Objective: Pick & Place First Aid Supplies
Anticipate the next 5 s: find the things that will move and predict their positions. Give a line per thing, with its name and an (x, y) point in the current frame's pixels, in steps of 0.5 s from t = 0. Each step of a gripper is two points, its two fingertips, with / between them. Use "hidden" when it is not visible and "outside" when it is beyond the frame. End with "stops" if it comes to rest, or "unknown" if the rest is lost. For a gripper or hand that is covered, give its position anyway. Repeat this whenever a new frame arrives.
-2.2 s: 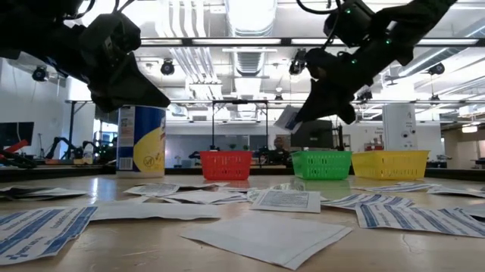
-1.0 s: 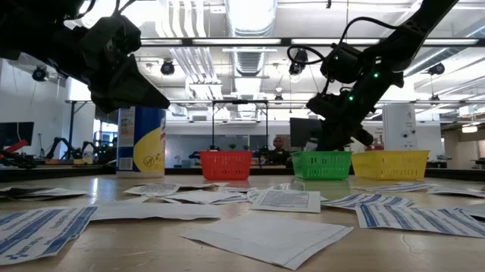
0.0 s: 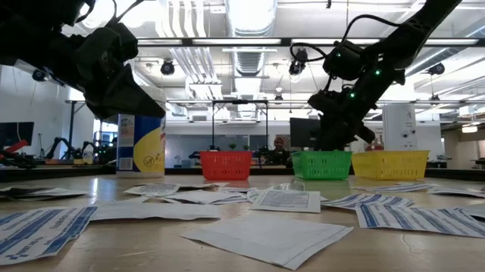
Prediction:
robot's left gripper: (162, 111)/(162, 111) (162, 110)/(162, 110) (160, 110)/(160, 110) (154, 100)/(154, 100) (159, 111)/(159, 111) (200, 106)/(200, 106) (187, 114)/(187, 114) (168, 127)/(168, 127) (175, 129)/(175, 129) (182, 122)/(182, 122) (110, 121)/(110, 121)
robot's right gripper: (314, 149)/(320, 152) (319, 128)/(325, 132) (320, 119)/(323, 123) (332, 104)/(333, 107) (341, 82)/(341, 86) (359, 74)/(358, 79) (353, 64)/(352, 69) (328, 99)/(328, 103) (298, 121)/(299, 125) (297, 116)/(297, 120) (288, 129)/(289, 134)

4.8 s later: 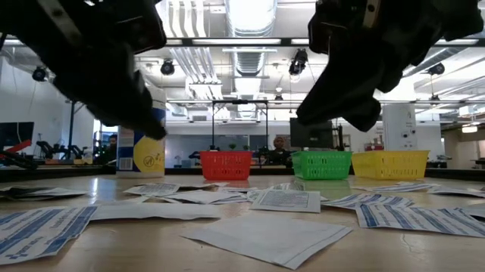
blue-striped gauze packet: (36, 231) (36, 231) (36, 231) (53, 224) (109, 208) (149, 197) (152, 196) stops
large plain white packet: (154, 211) (154, 211) (154, 211) (168, 210) (200, 203) (221, 198) stops
flat white packet: (202, 196) (202, 196) (202, 196) (206, 196) (226, 192) (242, 189) (242, 189) (242, 189) (244, 189) (247, 189) (249, 188)
small printed wipe packet: (153, 189) (153, 189) (153, 189) (153, 189) (166, 186) (177, 184) stops
robot's left gripper: (159, 127)/(159, 127) (34, 111)/(34, 111) (24, 173)/(24, 173) (31, 213)/(31, 213) (117, 195)/(117, 195) (139, 185)/(139, 185) (139, 184)/(139, 184) (137, 185)/(137, 185) (136, 186)/(136, 186) (138, 183)/(138, 183) (139, 183)/(139, 183)
robot's right gripper: (302, 119)/(302, 123) (271, 131)/(272, 135) (254, 115)/(255, 120) (258, 121)/(259, 125) (252, 124)/(254, 128) (247, 129)/(249, 133) (243, 126)/(249, 137) (215, 162)/(229, 176) (197, 182)/(212, 194) (198, 183)/(215, 198) (204, 187)/(218, 199)

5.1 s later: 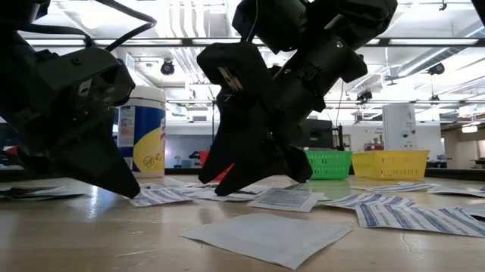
blue-striped gauze packet: (156, 196) (158, 196) (160, 197) (160, 197) (160, 197) (161, 197) (163, 197) (166, 197) (174, 197) (183, 197) (188, 198)
large plain white packet: (223, 195) (236, 192) (257, 189) (261, 188) (261, 188) (261, 188) (261, 188) (261, 188) (261, 188) (262, 188) (267, 189)
flat white packet: (250, 188) (267, 187) (284, 185) (287, 184) stops
robot's left gripper: (137, 184)/(137, 184) (136, 185)/(136, 185) (139, 183)/(139, 183) (148, 173)/(148, 173) (132, 172)/(132, 172) (132, 176)/(132, 176) (129, 189)/(129, 189) (124, 195)/(124, 195) (150, 173)/(150, 173) (151, 203)/(151, 203) (148, 207)/(148, 207)
robot's right gripper: (210, 191)/(224, 202) (230, 191)/(241, 198) (255, 185)/(264, 189) (250, 153)/(260, 161) (240, 138)/(249, 149) (205, 150)/(221, 167) (193, 148)/(210, 164) (184, 169)/(202, 184) (186, 173)/(204, 188) (198, 186)/(216, 201) (213, 199)/(233, 217)

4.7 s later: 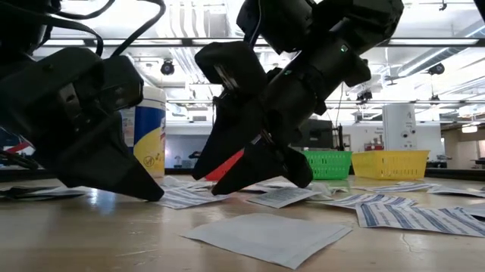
blue-striped gauze packet: (187, 198) (189, 198) (189, 198) (189, 196) (191, 194) (191, 193) (190, 190) (195, 177) (213, 152) (230, 127) (236, 111)
robot's left gripper: (149, 206)/(149, 206) (147, 208)/(147, 207) (151, 203)/(151, 203) (153, 201)/(153, 201) (159, 194)/(159, 194) (161, 192)/(161, 192) (168, 168)/(168, 168) (167, 81)/(167, 81) (163, 82)/(163, 82) (175, 91)/(175, 91) (183, 102)/(183, 101)
robot's right gripper: (205, 192)/(224, 207) (220, 205)/(241, 224) (218, 221)/(241, 237) (215, 219)/(234, 234) (221, 224)/(230, 231) (225, 221)/(225, 221) (224, 206)/(224, 206) (223, 184)/(223, 184) (234, 143)/(234, 143) (261, 126)/(261, 126) (248, 117)/(248, 117)

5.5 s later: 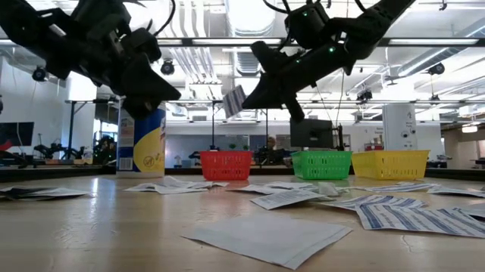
blue-striped gauze packet: (235, 101) (237, 97) (227, 93) (224, 110) (222, 128) (220, 145) hidden hidden hidden hidden hidden
robot's left gripper: (177, 95)/(177, 95) (179, 97)/(179, 97) (178, 99)/(178, 99) (162, 118)/(162, 118) (162, 118)/(162, 118) (162, 118)/(162, 118) (162, 118)/(162, 118) (162, 118)/(162, 118) (148, 114)/(148, 114) (139, 110)/(139, 110) (135, 149)/(135, 149)
robot's right gripper: (243, 107)/(243, 107) (243, 103)/(243, 103) (232, 98)/(232, 98) (227, 124)/(227, 124) (227, 152)/(227, 152) (227, 151)/(227, 151) (228, 151)/(230, 152) (227, 123)/(234, 128) (231, 111)/(236, 116) (256, 135)/(259, 138) (299, 153)/(302, 156)

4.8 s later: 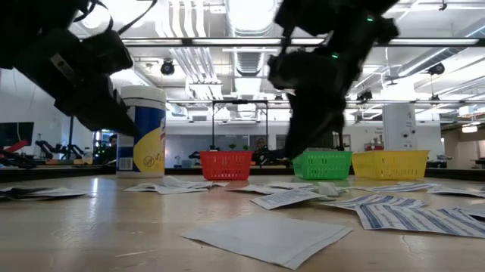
robot's left gripper: (138, 131)/(138, 131) (138, 159)/(138, 159) (157, 172)/(157, 172) (158, 184)/(158, 184) (155, 185)/(155, 185) (155, 186)/(155, 186) (155, 186)/(155, 186) (157, 184)/(157, 184) (158, 182)/(158, 182) (163, 178)/(163, 178) (166, 169)/(166, 169)
robot's right gripper: (289, 156)/(291, 158) (260, 130)/(263, 134) (227, 124)/(233, 131) (196, 133)/(202, 139) (182, 160)/(189, 164) (181, 159)/(188, 164) (181, 167)/(190, 174) (184, 175)/(193, 183) (185, 175)/(191, 181) (187, 177)/(189, 179) (187, 176)/(187, 176)

